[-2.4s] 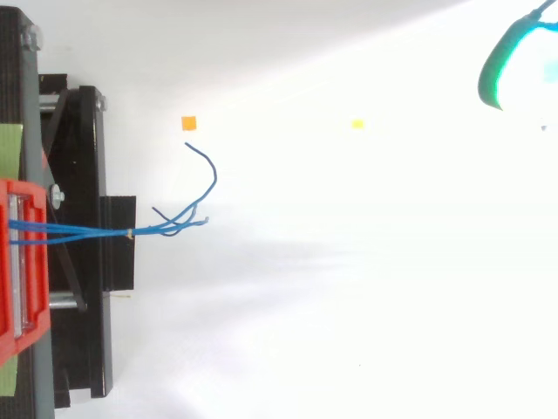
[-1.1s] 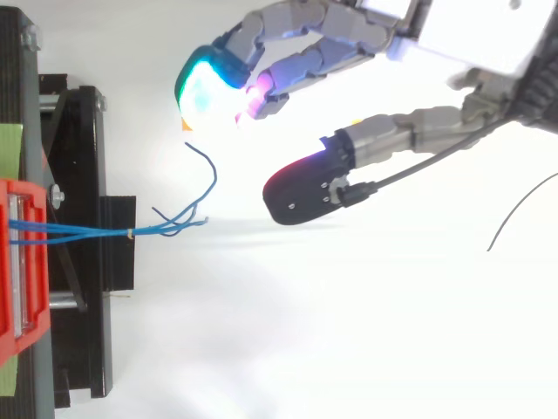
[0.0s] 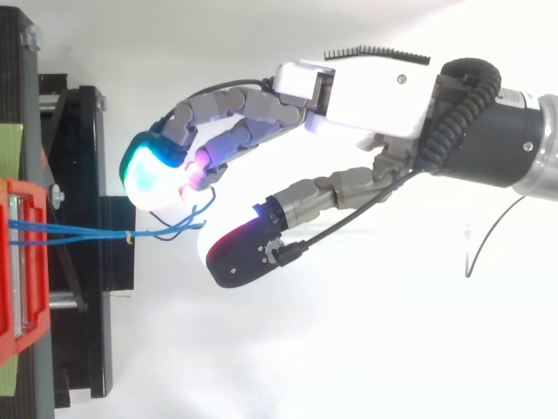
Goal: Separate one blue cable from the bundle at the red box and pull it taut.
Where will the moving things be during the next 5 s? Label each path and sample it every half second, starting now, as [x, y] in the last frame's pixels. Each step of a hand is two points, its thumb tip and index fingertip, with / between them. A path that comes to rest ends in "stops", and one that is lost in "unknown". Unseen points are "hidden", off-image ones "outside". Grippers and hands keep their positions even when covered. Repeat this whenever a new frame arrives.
long blue cable: [136, 233] [138, 244] [141, 260] [142, 271] [154, 279] [161, 289] [161, 296] stops
bundle of blue cables: [114, 233] [115, 248] [116, 271] [117, 289] [126, 296] [131, 304] [130, 310] stops
robot hand with glowing fingertips: [206, 259]/[148, 207] [201, 290]/[142, 240] [194, 319]/[135, 271] [175, 334]/[121, 292] [158, 348]/[128, 311] [146, 355]/[131, 328] [142, 357]/[132, 336] [154, 369]/[139, 337] [149, 353]/[141, 334] [144, 352]/[143, 332] [158, 366]/[146, 332]

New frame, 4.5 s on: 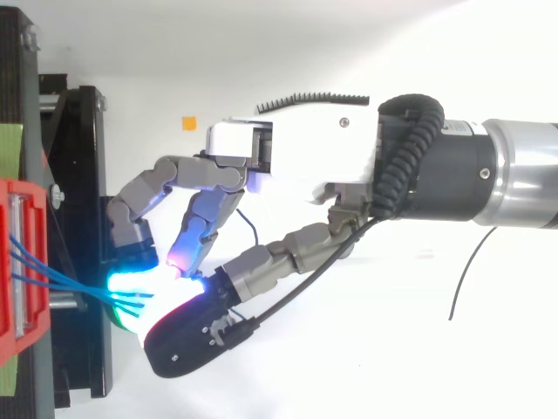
long blue cable: [157, 294] [158, 295] [158, 299] [159, 301] [159, 305] [159, 307] [160, 303] [156, 299] [152, 301] [159, 307] [154, 304]
bundle of blue cables: [129, 306] [128, 308] [128, 309] [128, 311] [128, 314] [128, 315] [128, 316] [128, 313] [129, 319] [132, 322] [127, 320]
robot hand with glowing fingertips: [143, 351]/[143, 332] [157, 365]/[146, 332] [175, 378]/[148, 333] [156, 363]/[149, 333] [163, 376]/[151, 337] [178, 385]/[150, 339] [173, 378]/[141, 336] [157, 366]/[132, 329] [160, 370]/[140, 333] [178, 386]/[150, 339] [154, 363]/[144, 335]

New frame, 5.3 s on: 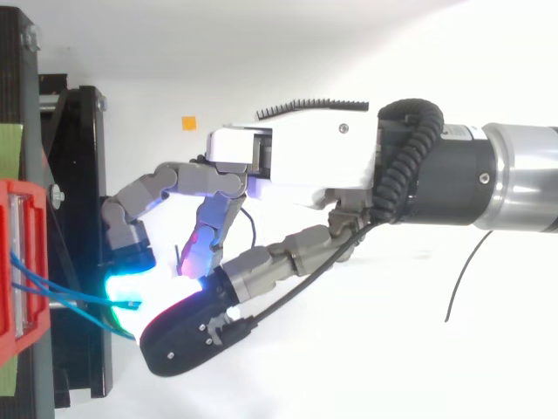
long blue cable: [152, 302] [152, 308] [154, 311] [155, 304] [154, 301] [153, 299] [153, 304] [153, 301] [153, 308] [149, 320] [149, 325]
robot hand with glowing fingertips: [139, 349]/[141, 333] [145, 359]/[144, 338] [154, 367]/[149, 340] [148, 354]/[147, 340] [160, 362]/[150, 339] [178, 377]/[154, 336] [152, 335]/[158, 335] [146, 331]/[159, 333] [154, 344]/[158, 333] [174, 365]/[156, 335] [176, 372]/[154, 337]

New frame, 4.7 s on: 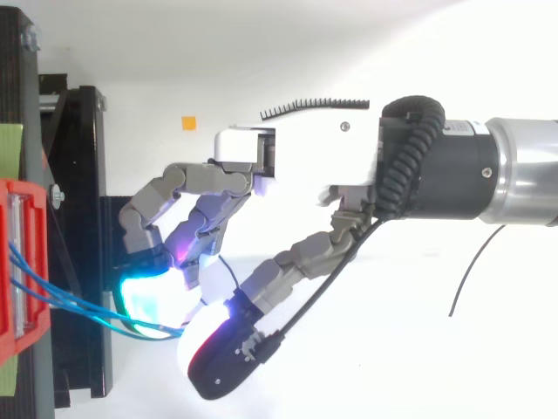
long blue cable: [146, 324] [151, 326] [153, 325] [153, 331] [153, 324] [153, 333] [154, 337] [154, 336] [155, 335] [153, 332] [150, 329]
bundle of blue cables: [126, 326] [126, 328] [126, 328] [126, 333] stops
robot hand with glowing fingertips: [185, 375]/[155, 336] [171, 370]/[153, 338] [169, 375]/[153, 337] [175, 383]/[153, 343] [153, 359]/[147, 335] [162, 371]/[149, 342] [169, 379]/[149, 346] [173, 380]/[147, 346] [178, 382]/[144, 346] [173, 378]/[144, 343] [166, 372]/[144, 341]

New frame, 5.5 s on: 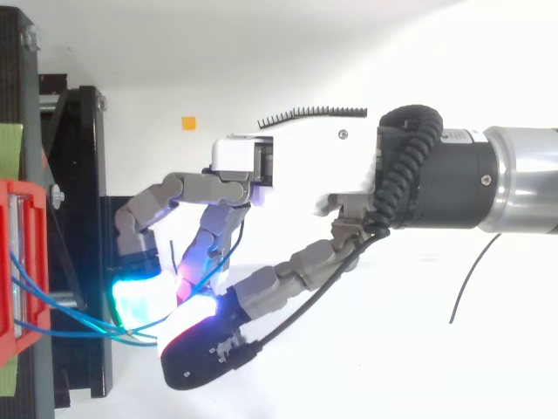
long blue cable: [146, 326] [151, 326] [155, 326] [158, 325] [157, 323] [157, 321] [158, 321] [162, 319] [167, 314] [166, 307] [187, 312]
bundle of blue cables: [125, 335] [124, 337] [124, 339] [124, 340] [124, 340] [124, 340] [124, 340] [125, 340] [126, 338] [126, 335] [124, 307]
robot hand with glowing fingertips: [160, 366]/[144, 338] [167, 373]/[148, 341] [174, 381]/[151, 343] [174, 381]/[154, 345] [151, 358]/[153, 344] [145, 351]/[154, 344] [146, 351]/[152, 344] [148, 345]/[153, 343] [158, 334]/[162, 339] [165, 325]/[168, 327] [225, 331]/[227, 323]

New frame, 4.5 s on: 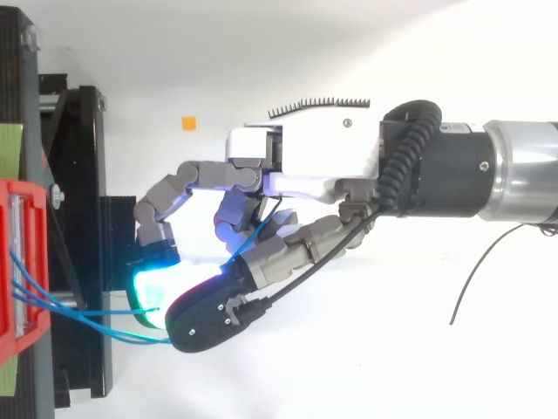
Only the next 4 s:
long blue cable: [166, 307] [187, 312] [192, 321] [189, 328] stops
bundle of blue cables: [126, 335] [124, 307] [127, 288] stops
robot hand with glowing fingertips: [165, 325]/[168, 327] [225, 331]/[227, 323] [251, 330]/[251, 327] [248, 338]/[245, 337] stops

